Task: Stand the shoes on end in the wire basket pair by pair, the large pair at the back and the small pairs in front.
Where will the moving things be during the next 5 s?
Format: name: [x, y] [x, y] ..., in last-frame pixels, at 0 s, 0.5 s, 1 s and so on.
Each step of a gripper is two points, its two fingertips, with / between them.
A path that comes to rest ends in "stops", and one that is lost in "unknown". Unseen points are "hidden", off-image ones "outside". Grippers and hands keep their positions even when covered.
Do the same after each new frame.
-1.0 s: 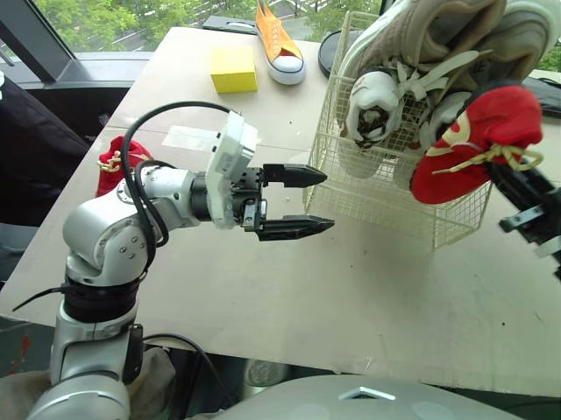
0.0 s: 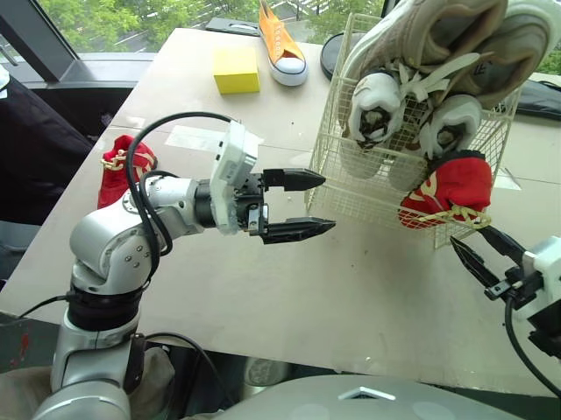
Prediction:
small red shoe: [448, 192] [461, 197] [465, 199] [419, 184] [388, 177] [383, 176] [390, 179] [392, 179] [398, 179] [405, 179] [410, 179]
small red shoe: [124, 175] [140, 171] [153, 166] [110, 192] [76, 211] [66, 214] [65, 214] [67, 212] [92, 189] [169, 112] [249, 77]
left gripper: [326, 179]/[336, 223] [327, 181]/[337, 224] [322, 175]/[332, 213] [324, 174]/[334, 211] [285, 156]/[298, 180] [174, 146]/[187, 150] [59, 177]/[65, 179] [31, 190]/[37, 192] [94, 188]/[100, 190] [166, 120]/[174, 123] [235, 90]/[248, 97]
right gripper: [450, 236]/[473, 224] [459, 233]/[485, 221] [503, 228]/[529, 208] [480, 209]/[507, 197] [447, 217]/[469, 199] [397, 224]/[410, 191] [358, 212]/[363, 164] [354, 221]/[352, 146] [371, 216]/[374, 142] [373, 209]/[388, 135] [389, 207]/[415, 138]

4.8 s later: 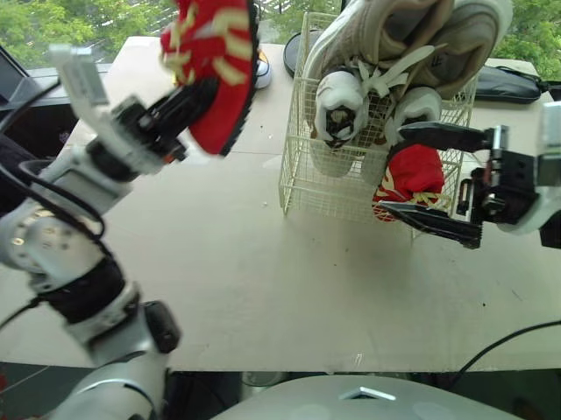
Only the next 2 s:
small red shoe: [215, 66] [301, 94] [339, 121] [345, 151] [345, 164]
left gripper: [209, 79]/[218, 82] [274, 107]/[292, 119] [307, 134]/[327, 149] [317, 155]/[347, 180] [286, 184]/[316, 214]
right gripper: [375, 204]/[396, 130] [410, 211]/[443, 148] [449, 236]/[489, 178] [466, 247]/[505, 188] [460, 243]/[495, 186]

